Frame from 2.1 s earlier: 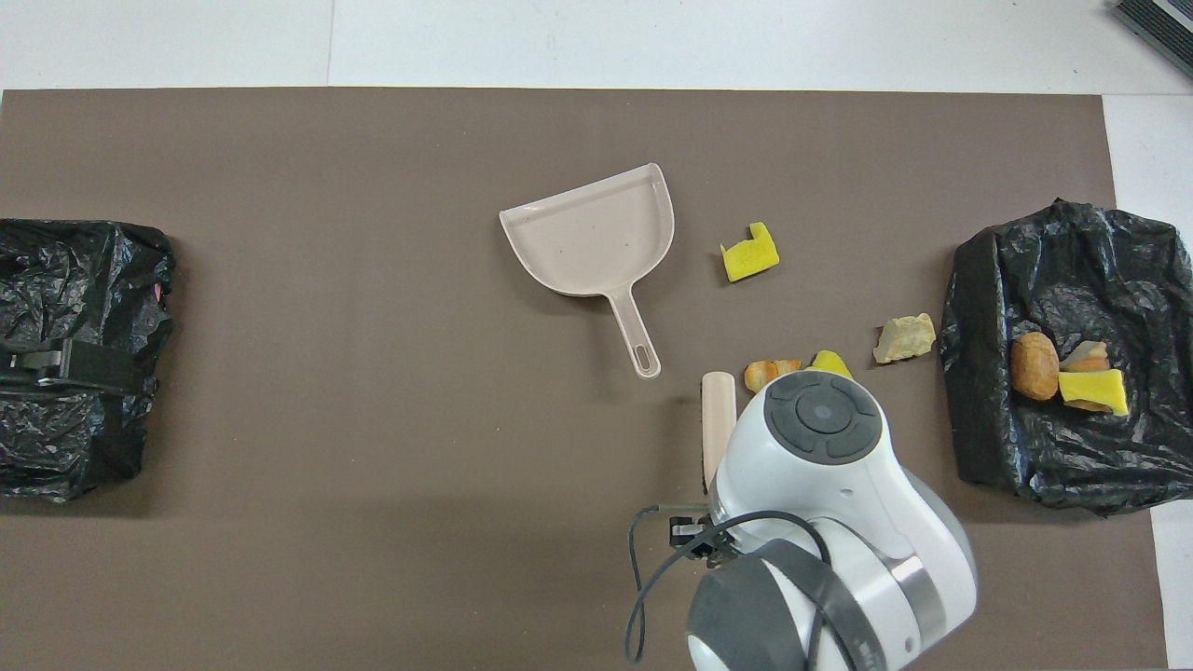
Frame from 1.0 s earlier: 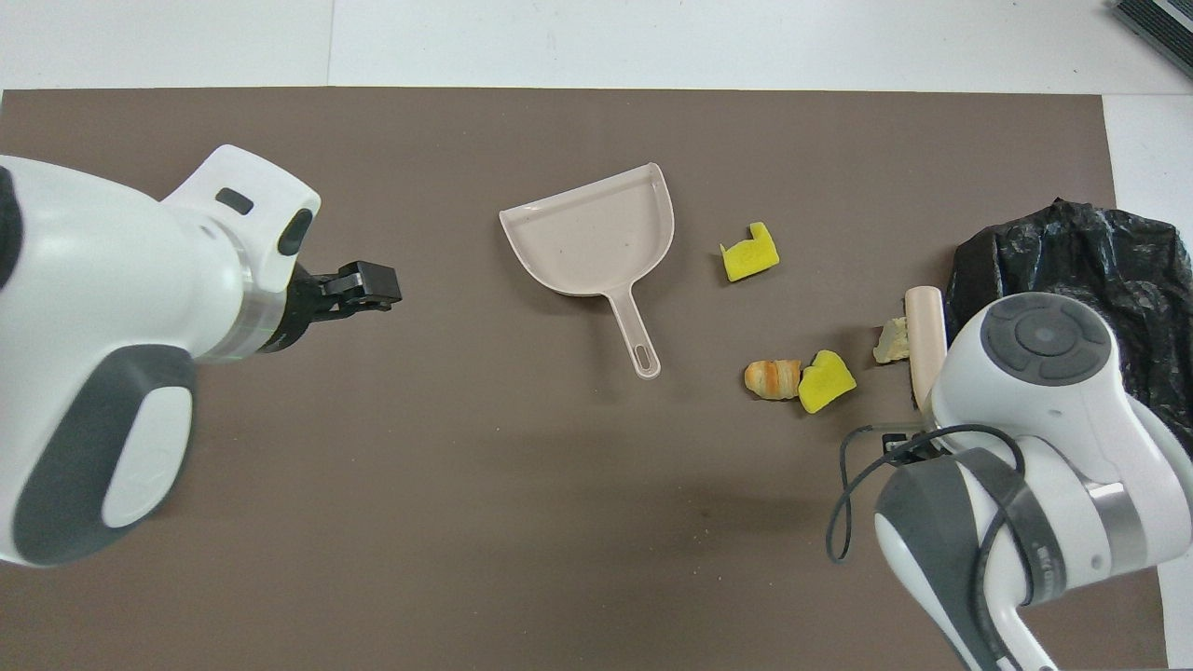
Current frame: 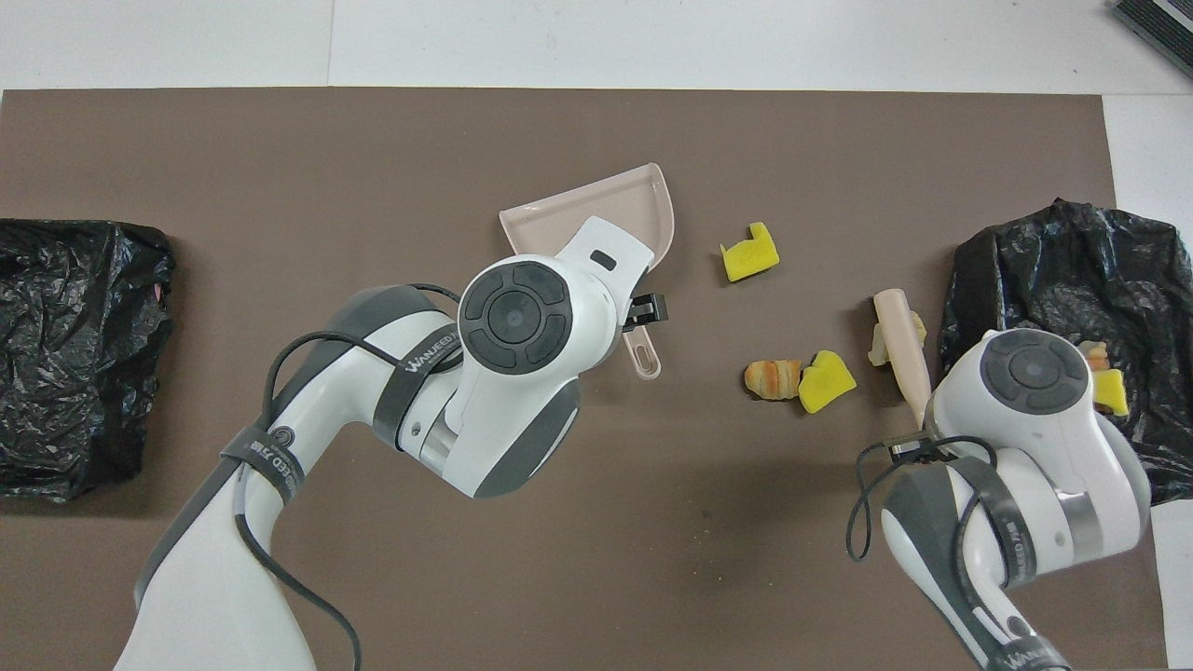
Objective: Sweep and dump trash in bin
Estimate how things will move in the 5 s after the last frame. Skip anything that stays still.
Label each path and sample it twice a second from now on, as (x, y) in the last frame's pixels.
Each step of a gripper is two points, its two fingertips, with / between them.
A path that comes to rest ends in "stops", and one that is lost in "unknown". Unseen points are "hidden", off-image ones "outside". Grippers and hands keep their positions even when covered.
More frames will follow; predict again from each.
beige dustpan: (593, 248) (593, 248) (593, 248) (593, 248) (593, 248) (595, 245) (598, 240) (572, 229) (501, 214) (458, 267) (469, 347)
beige hand brush: (921, 401) (841, 416) (850, 401) (846, 388) (852, 363) (850, 335) (843, 308) (816, 316) (739, 365) (832, 343) (876, 352)
notched yellow sponge piece: (751, 254) (751, 254) (751, 254) (751, 254) (751, 254) (751, 254) (751, 254) (728, 275) (648, 347) (638, 356) (638, 356)
yellow and green sponge piece: (826, 380) (788, 395) (770, 403) stops
striped croissant piece: (774, 378) (740, 382) (727, 382) stops
croissant piece with pale cut side: (895, 339) (829, 349) (796, 358) (795, 355) (798, 353) (800, 352) (800, 352) (800, 352) hidden (800, 352) (800, 352)
robot's left gripper: (640, 313)/(566, 329) (655, 326)/(583, 340) (679, 346)/(609, 359) (678, 347)/(610, 360) (672, 343)/(618, 353) (652, 345)/(628, 350) (626, 340)/(602, 342) (545, 324)/(521, 317) (446, 312)/(423, 298) (350, 346)/(332, 326) (348, 418)/(336, 395)
robot's right gripper: (939, 448)/(919, 452) (853, 465)/(834, 470) (880, 449)/(861, 456) (879, 434)/(861, 441) (891, 384)/(873, 393) (899, 344)/(882, 355) (882, 332)/(865, 343) (845, 358)/(832, 371) (779, 393)/(769, 409) (879, 371)/(865, 385) (908, 390)/(889, 396)

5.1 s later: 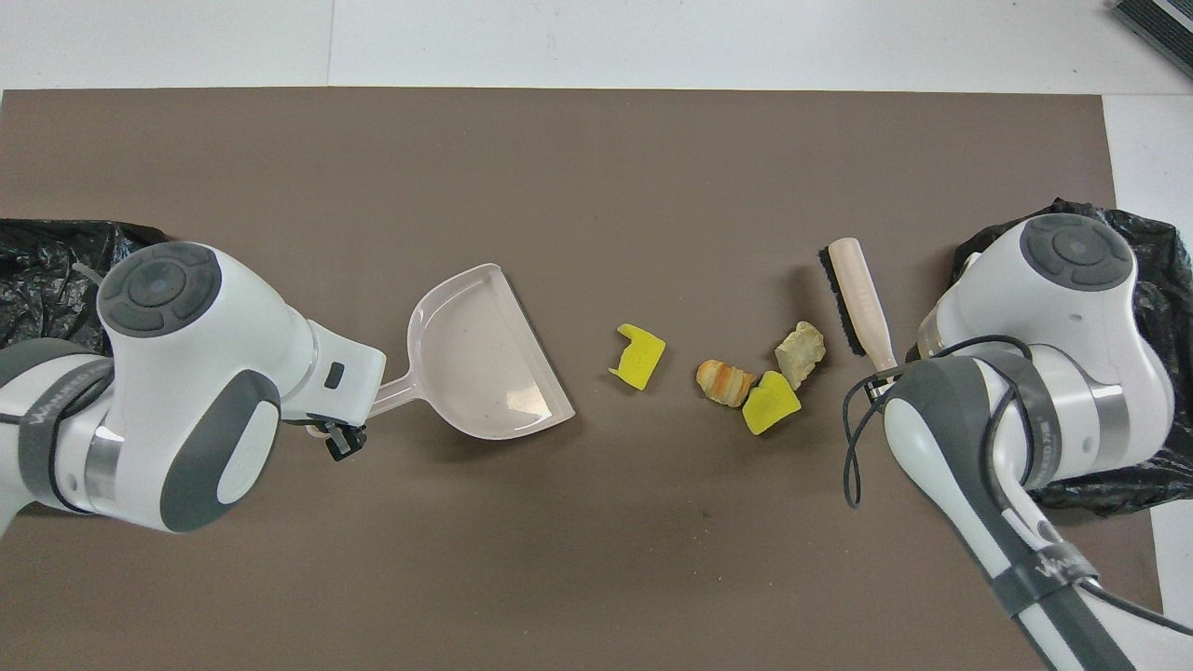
beige dustpan: (472, 358) (500, 362) stops
beige hand brush: (880, 354) (878, 416) (811, 434) (760, 425) (697, 410) (598, 410) (560, 406) (614, 391) (674, 395) (637, 413) (607, 422)
notched yellow sponge piece: (638, 356) (638, 356) (638, 356) (637, 356) (594, 352) (481, 343) (470, 352) (483, 360) (483, 360) (481, 358) (465, 338)
yellow and green sponge piece: (770, 403) (770, 403) (757, 417) (721, 412) (658, 393) (579, 390) (548, 390) (552, 404) (552, 401) (550, 399) (511, 397)
striped croissant piece: (727, 382) (727, 382) (721, 382) (693, 369) (635, 349) (524, 345) (507, 347) (520, 345) (518, 343) (517, 341) (511, 336)
croissant piece with pale cut side: (800, 352) (800, 352) (775, 365) (736, 358) (673, 339) (563, 335) (537, 335) hidden (613, 349) (581, 358) (537, 376)
robot's left gripper: (353, 424)/(341, 401) (384, 430)/(373, 407) (386, 431)/(375, 408) stops
robot's right gripper: (908, 398)/(889, 403) (898, 467)/(878, 469) (825, 489)/(805, 488) (759, 478)/(740, 474) (700, 459)/(681, 457) (607, 466)/(588, 464) (564, 467)/(544, 467) (626, 460)/(605, 461) (700, 453)/(680, 457) (667, 455)/(649, 461) (641, 465)/(627, 477)

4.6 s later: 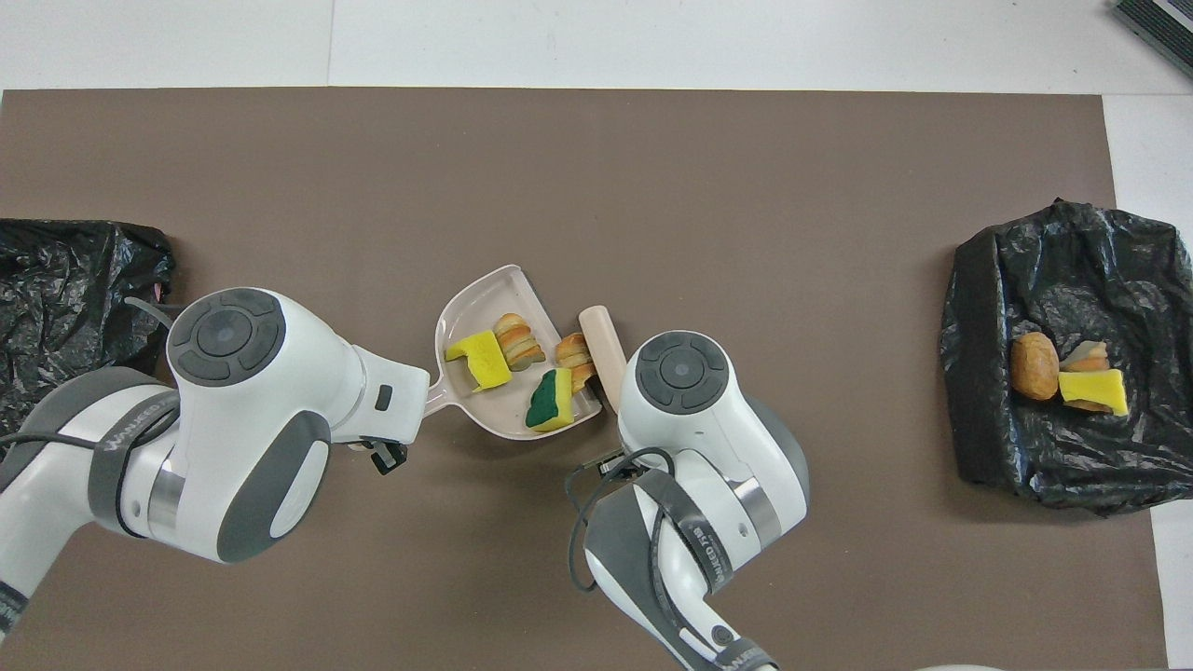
beige dustpan: (500, 358) (498, 356) (496, 352) (466, 331) (400, 291) (238, 272) (89, 289) (21, 326) (12, 359) (9, 375) hidden
beige hand brush: (630, 416) (604, 423) (652, 404) (673, 427) (650, 489) (595, 548) (587, 559) stops
notched yellow sponge piece: (481, 358) (462, 335) (466, 331) (434, 312) (363, 274) (197, 259) (37, 283) hidden hidden hidden hidden
yellow and green sponge piece: (550, 399) (505, 397) (516, 392) (489, 369) (428, 324) (271, 302) (113, 315) (35, 334) hidden hidden (5, 369)
striped croissant piece: (516, 341) (511, 335) (516, 328) (483, 305) (415, 261) (258, 237) (101, 252) (22, 270) hidden hidden (4, 320)
croissant piece with pale cut side: (576, 360) (531, 378) (541, 370) (512, 345) (450, 298) (301, 274) (148, 287) (43, 317) (4, 335) hidden (36, 363)
robot's left gripper: (392, 435)/(379, 414) (393, 435)/(378, 414) (393, 435)/(379, 414) (381, 422)/(365, 402) (301, 389)/(281, 371) (129, 390)/(107, 374) outside outside outside outside outside
robot's right gripper: (660, 459)/(643, 466) (644, 462)/(630, 474) (685, 443)/(670, 454) (703, 463)/(683, 469) (675, 547)/(654, 551) (617, 607)/(596, 610) (605, 624)/(585, 626) (618, 602)/(548, 607) (702, 503)/(620, 513) (826, 411)/(742, 436) (988, 342)/(900, 374)

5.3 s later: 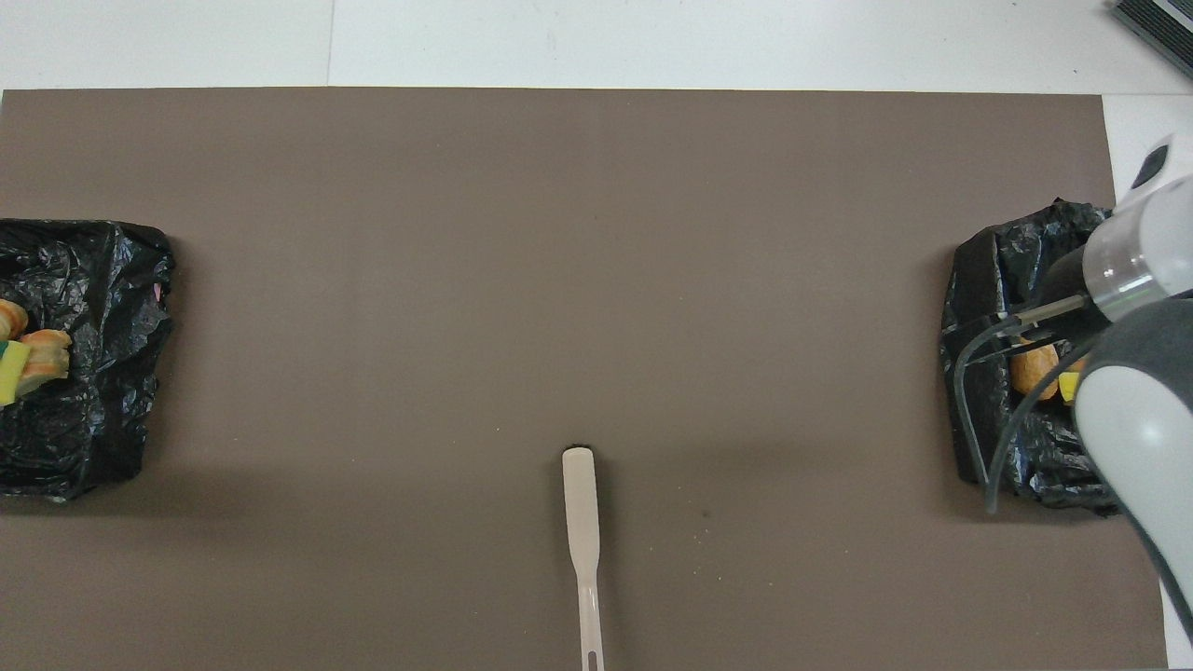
beige dustpan: hidden hidden hidden hidden hidden hidden hidden (9, 289) (43, 266) (200, 264) (400, 262)
robot's left gripper: outside outside outside outside outside outside outside outside outside (50, 371)/(18, 348) (359, 372)/(329, 361)
robot's right gripper: (1052, 325)/(958, 351) (1132, 323)/(1029, 330) (1126, 328)/(1024, 331) (1126, 323)/(1023, 326) (1137, 296)/(1034, 297) (1135, 297)/(1032, 297) (1135, 298)/(1032, 299) (1134, 304)/(1031, 305) stops

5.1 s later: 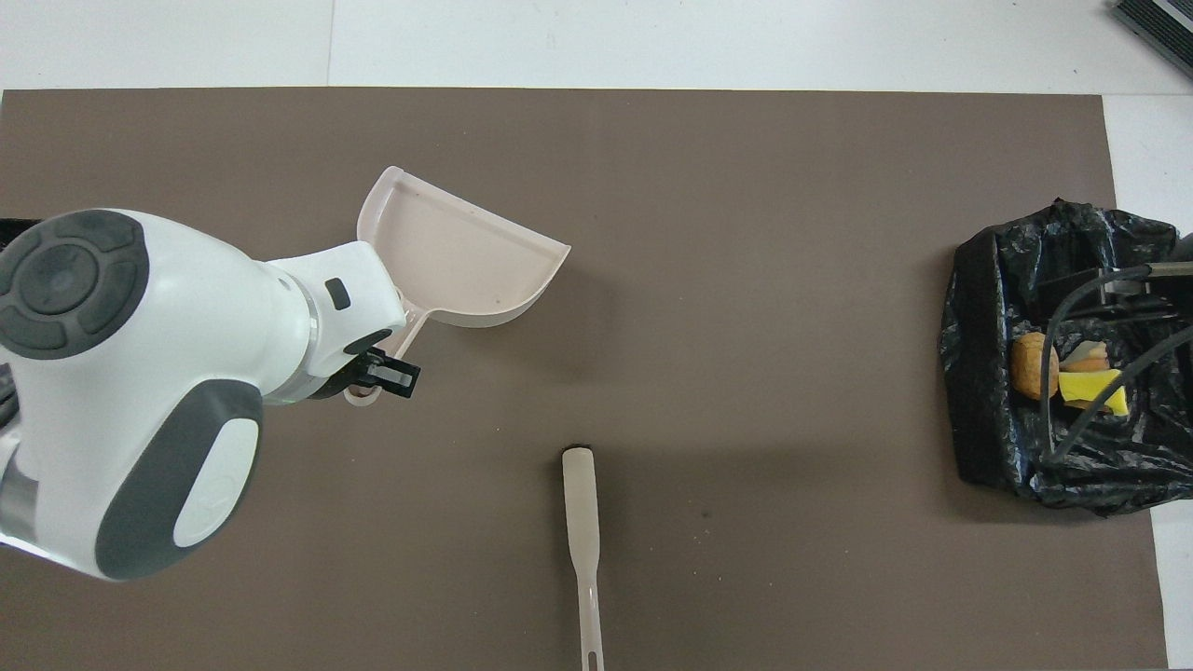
beige dustpan: (455, 261) (572, 255) (591, 275) (606, 294) stops
robot's left gripper: (392, 371)/(363, 361) (543, 356)/(517, 350) (582, 375)/(557, 370) (591, 390)/(566, 386) (601, 381)/(530, 376) (481, 314)/(403, 325) (321, 310)/(237, 326) (200, 328)/(113, 338) (100, 318)/outside (62, 324)/outside (77, 323)/outside
robot's right gripper: (1139, 311)/(1036, 311) (1147, 312)/(1045, 311) (1149, 316)/(1047, 314) (1149, 319)/(1047, 318) (1149, 321)/(1047, 319) (1149, 322)/(1047, 320) (1149, 322)/(1047, 320) (1149, 323)/(1047, 321) (1149, 329)/(1047, 327) stops

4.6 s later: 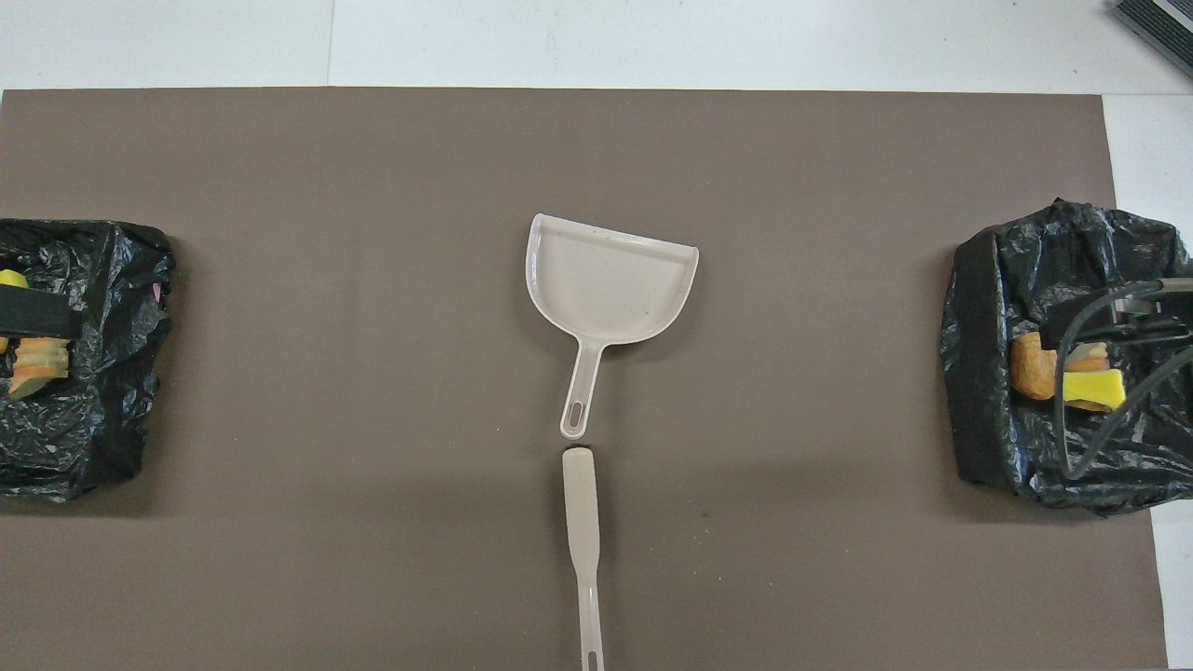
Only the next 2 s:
robot's left gripper: (66, 323)/outside (82, 322)/outside (90, 321)/outside stops

